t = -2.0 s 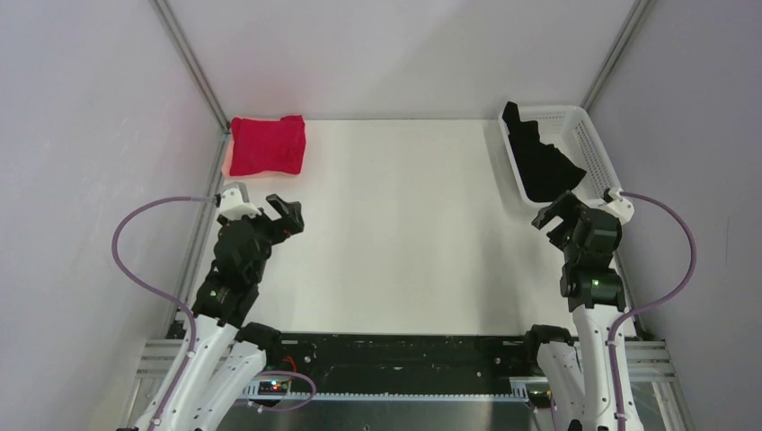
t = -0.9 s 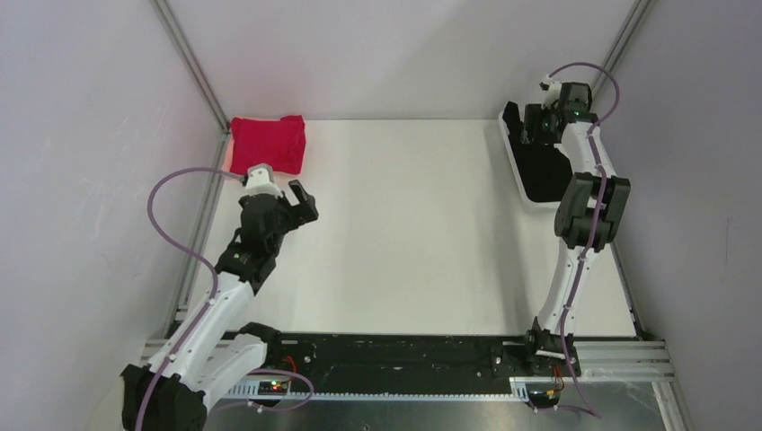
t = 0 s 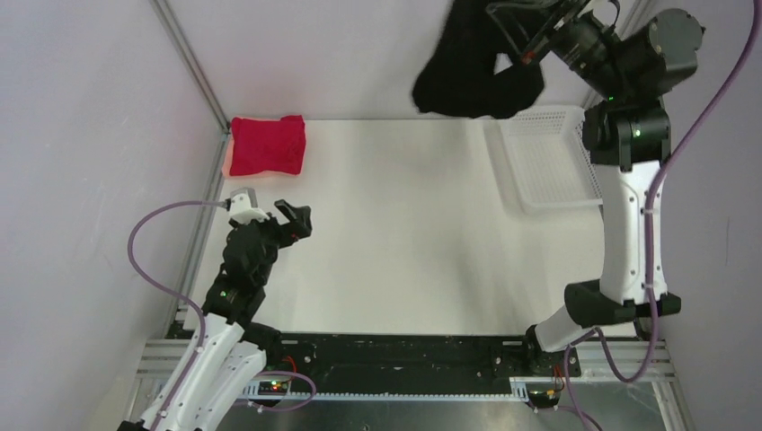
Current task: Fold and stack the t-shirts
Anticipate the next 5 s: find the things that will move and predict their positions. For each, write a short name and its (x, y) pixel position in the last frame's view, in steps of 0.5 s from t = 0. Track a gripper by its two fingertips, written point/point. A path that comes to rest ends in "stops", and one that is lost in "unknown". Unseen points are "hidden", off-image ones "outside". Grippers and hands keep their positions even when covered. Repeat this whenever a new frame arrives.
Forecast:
black t-shirt: (476, 65) (407, 240) (395, 276) (395, 276) (401, 275) (400, 275) (397, 271) (382, 210) (379, 244) (375, 240) (369, 233)
robot's left gripper: (277, 217)/(307, 207) (273, 231)/(301, 217) (287, 257)/(315, 242) (295, 274)/(322, 257) (339, 255)/(339, 255) (324, 262)/(324, 262) (311, 238)/(311, 238) (242, 188)/(242, 188) (155, 187)/(155, 187) (241, 149)/(241, 149) (264, 178)/(292, 163)
robot's right gripper: (494, 1)/(494, 1) (439, 126)/(439, 126) (455, 185)/(488, 187) (431, 208)/(463, 203) (423, 206)/(454, 202) (426, 200)/(448, 197) (441, 183)/(441, 183) (491, 128)/(491, 128) (553, 145)/(553, 145) (503, 143)/(503, 143) (463, 169)/(495, 172)

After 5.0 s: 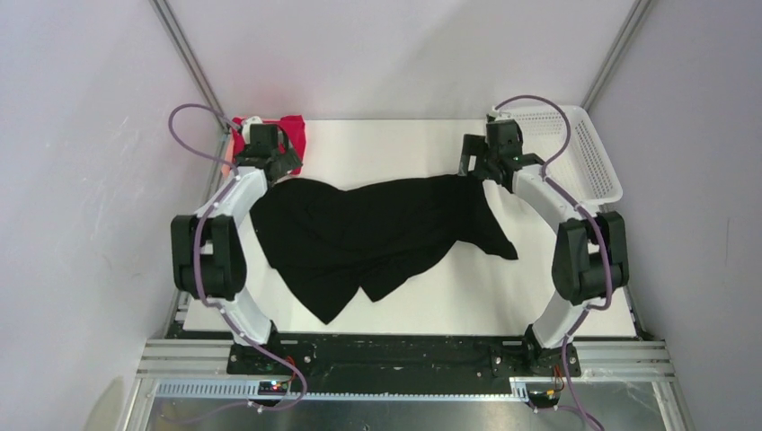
robot's left gripper: (264, 178)/(292, 163) (311, 242)/(343, 236) (325, 314)/(354, 317) (329, 315)/(342, 316) (339, 309)/(339, 309) (304, 270)/(304, 270) (254, 257)/(254, 257) (254, 257)/(254, 257) (254, 257)/(254, 257) (254, 256)/(254, 256) (216, 192)/(216, 192)
robot's right gripper: (463, 168)/(495, 171) (475, 179)/(506, 189) (478, 190)/(507, 202) (479, 190)/(508, 202) (484, 197)/(514, 209) (488, 246)/(518, 254) (478, 263)/(507, 267) (470, 278)/(489, 279) (465, 276)/(484, 278) (474, 283)/(474, 283) (485, 157)/(485, 157)

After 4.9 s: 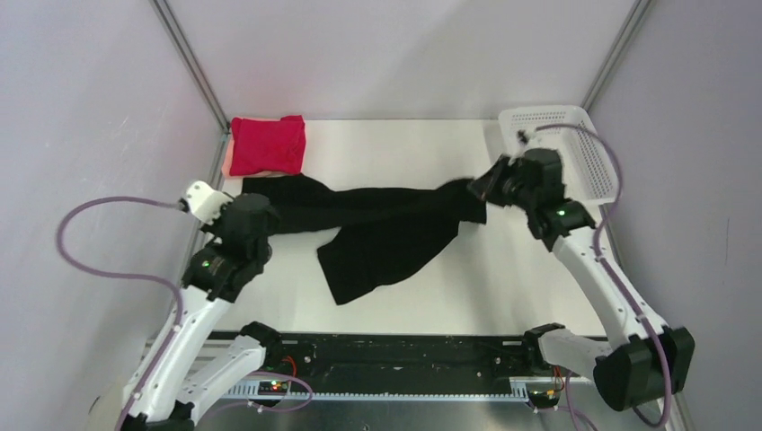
black t-shirt: (370, 226) (384, 202) (373, 248) (380, 264) (382, 272) (381, 274) (381, 274) (381, 273) (381, 272) (381, 271) (391, 258)
robot's left gripper: (234, 208)/(234, 208) (147, 172)/(147, 172) (71, 182)/(71, 182) (242, 110)/(242, 110) (269, 164)/(299, 157) (285, 180)/(316, 168) (291, 227)/(320, 215) (291, 232)/(320, 219) (291, 226)/(320, 213) (297, 221)/(326, 208) (309, 206)/(336, 193)
robot's right gripper: (471, 185)/(471, 185) (541, 116)/(541, 116) (668, 114)/(668, 114) (519, 83)/(519, 83) (447, 141)/(474, 147) (442, 165)/(472, 171) (429, 185)/(455, 195) (417, 157)/(441, 170) (417, 148)/(443, 158) (443, 217)/(473, 224) (451, 192)/(480, 200)

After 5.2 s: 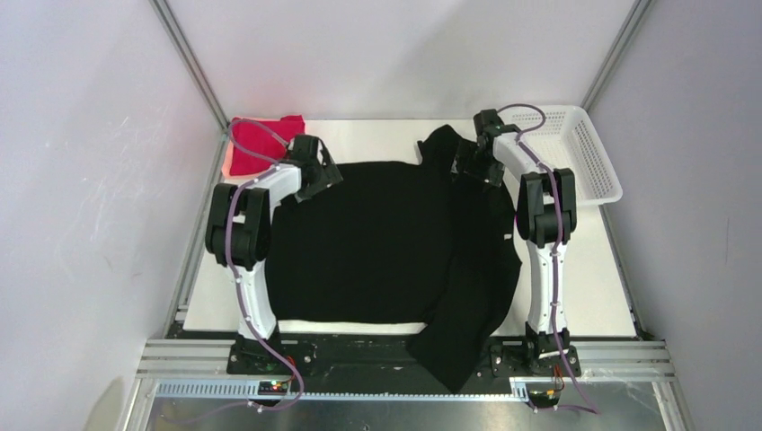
robot's left gripper: (312, 195)/(337, 182) (310, 192)/(336, 178) (286, 273)/(313, 252) (284, 302)/(304, 275) (285, 301)/(305, 273) (288, 310)/(310, 282) (284, 308)/(296, 292) (286, 291)/(286, 291) (288, 286)/(288, 286) (295, 280)/(295, 280) (295, 280)/(295, 280)
robot's right gripper: (457, 180)/(485, 190) (450, 180)/(479, 185) (428, 188)/(459, 189) (431, 189)/(461, 192) (434, 188)/(464, 191) (439, 190)/(468, 194) (438, 190)/(467, 195) (435, 198)/(466, 201) (427, 306)/(452, 292) (445, 368)/(460, 352) (448, 369)/(456, 359)

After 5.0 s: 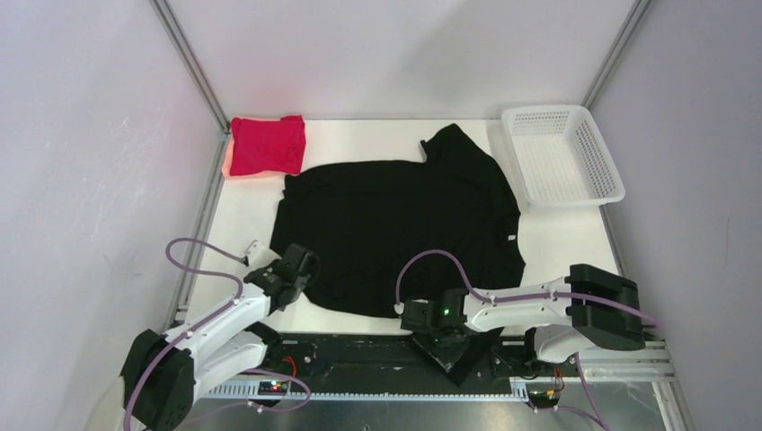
black t-shirt: (402, 244) (402, 243) (403, 232) (403, 220) (401, 213) (400, 210) (399, 211) (399, 213) (401, 235) (401, 248) (401, 248)
robot's left gripper: (295, 280)/(295, 280) (296, 278)/(296, 278) (296, 262)/(296, 262) (287, 243)/(287, 243) (286, 223)/(286, 223) (277, 219)/(301, 199) (291, 222)/(317, 203) (295, 240)/(320, 222) (285, 275)/(310, 254) (278, 279)/(304, 256) (286, 251)/(312, 231)
robot's right gripper: (449, 369)/(455, 361) (458, 347)/(458, 347) (460, 284)/(460, 284) (470, 234)/(470, 234) (462, 200)/(462, 200) (454, 179)/(482, 167) (440, 193)/(471, 190) (443, 221)/(471, 228) (456, 249)/(483, 259) (464, 256)/(493, 265) (461, 200)/(489, 209)

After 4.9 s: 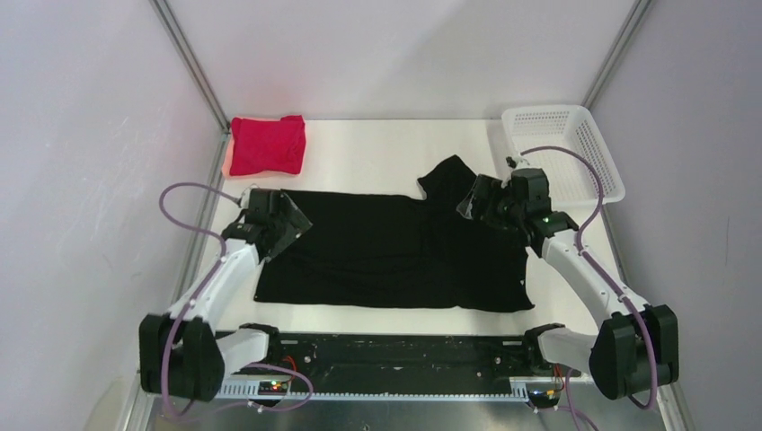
robot's left gripper: (280, 248)/(306, 226) (290, 237)/(316, 219) (279, 207)/(304, 190) (277, 201)/(301, 184) (284, 198)/(310, 186) (297, 205)/(314, 198) (308, 205)/(311, 203) (304, 197)/(305, 197) stops
robot's right gripper: (459, 208)/(488, 216) (458, 177)/(485, 187) (447, 151)/(474, 159) (448, 157)/(474, 166) (456, 159)/(482, 169) (460, 161)/(487, 170) (459, 160)/(486, 168) (446, 154)/(473, 157) (437, 159)/(463, 159) (451, 166)/(451, 166) (452, 168)/(452, 168)

